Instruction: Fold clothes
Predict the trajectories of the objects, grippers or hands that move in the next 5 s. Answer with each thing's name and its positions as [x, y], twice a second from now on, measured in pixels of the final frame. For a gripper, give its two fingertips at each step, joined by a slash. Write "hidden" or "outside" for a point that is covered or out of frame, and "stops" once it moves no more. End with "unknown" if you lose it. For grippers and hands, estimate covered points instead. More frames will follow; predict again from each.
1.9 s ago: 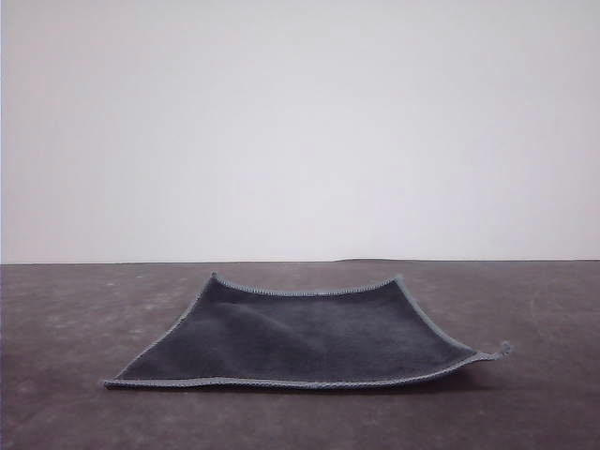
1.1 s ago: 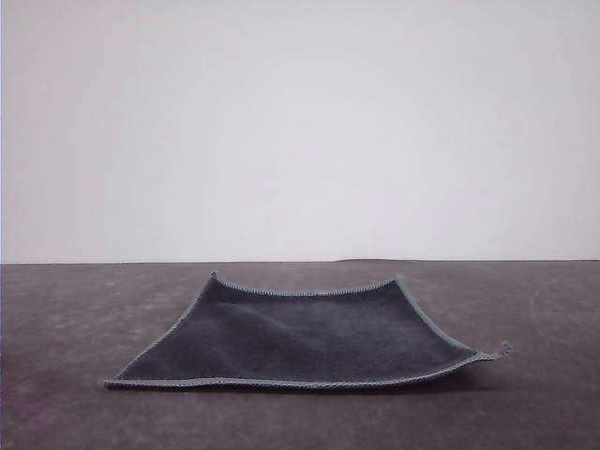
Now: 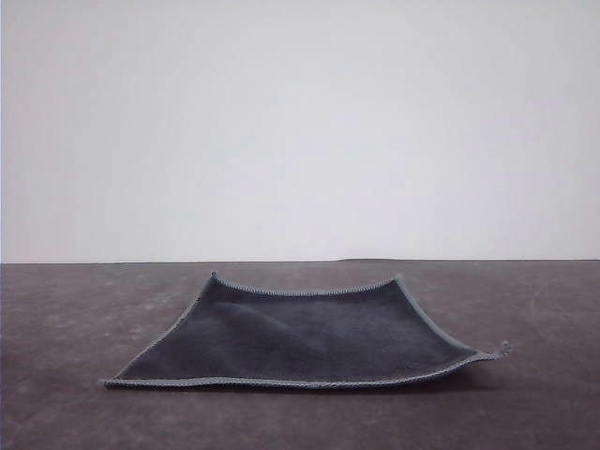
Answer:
robot's left gripper: outside outside [53, 99]/[53, 99] [121, 203]/[122, 203] [113, 219]/[139, 201] [117, 226]/[145, 208] [168, 265]/[192, 248] [202, 280]/[225, 263] [215, 287]/[238, 270] [226, 280]/[227, 279] [218, 290]/[219, 290]
robot's right gripper: outside outside [530, 66]/[531, 66] [504, 191]/[504, 191] [486, 198]/[519, 217] [473, 201]/[510, 222] [410, 244]/[442, 266] [381, 260]/[410, 282] [365, 269]/[394, 291] [378, 280]/[378, 280] [374, 276]/[375, 277]

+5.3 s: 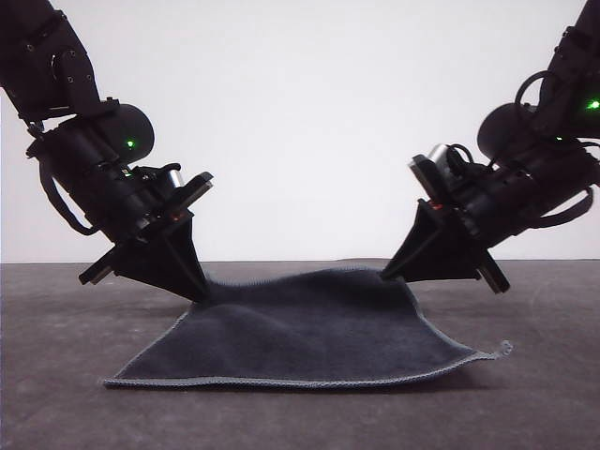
robot's left gripper: [208, 298]/[208, 298] [185, 312]/[186, 311] [164, 288]/[165, 287] [142, 289]/[143, 288] [133, 289]/[135, 287] [112, 304]/[148, 270] [122, 246]/[154, 217] [60, 193]/[96, 175] outside/[21, 243] outside/[42, 228] [3, 245]/[46, 226]
robot's right gripper: [383, 278]/[384, 279] [398, 294]/[398, 295] [420, 308]/[421, 309] [444, 314]/[445, 315] [433, 310]/[438, 318] [417, 265]/[457, 334] [439, 155]/[469, 216] [527, 80]/[567, 125] [517, 237]/[570, 286] [450, 297]/[497, 351] [416, 315]/[444, 348]

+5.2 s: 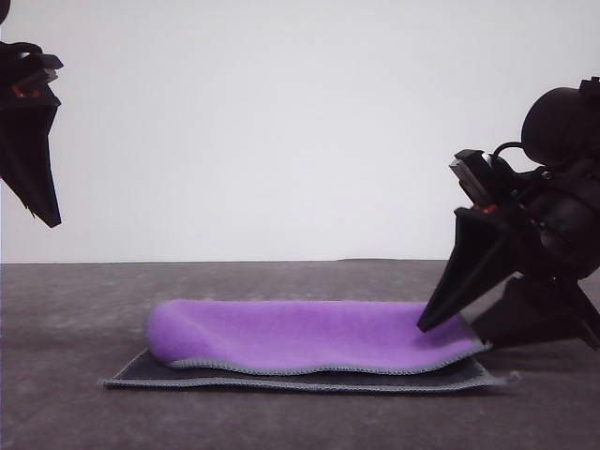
purple and gray cloth: [306, 346] [276, 343] [249, 331] [236, 325] [224, 319] stops
robot's left gripper: [4, 245]/[46, 226] [4, 245]/[46, 226] [4, 245]/[47, 225] [4, 245]/[47, 225] [4, 245]/[47, 225] [4, 245]/[47, 225] [4, 245]/[47, 225] [5, 245]/[47, 225] [17, 238]/[58, 219] [37, 229]/[38, 228] [38, 228]/[38, 228]
robot's right gripper: [426, 336]/[433, 343] [361, 294]/[362, 295] [238, 279]/[239, 280] [184, 264]/[188, 270] [166, 239]/[195, 286] [147, 184]/[171, 239] [146, 105]/[160, 164] [316, 1]/[332, 51] outside outside outside

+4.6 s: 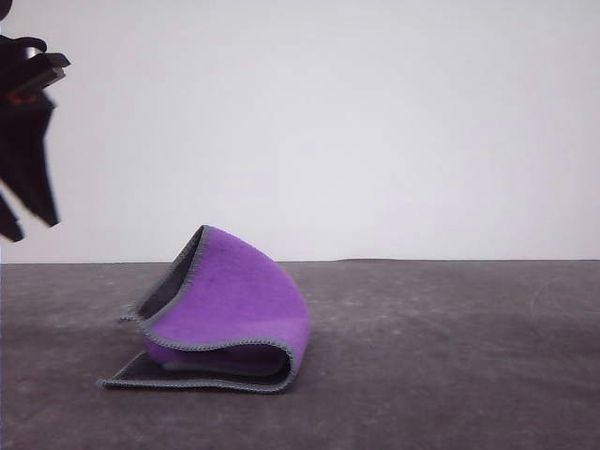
robot's left gripper: [37, 229]/[38, 228] [38, 228]/[38, 228] [40, 215]/[40, 215] outside outside outside stops

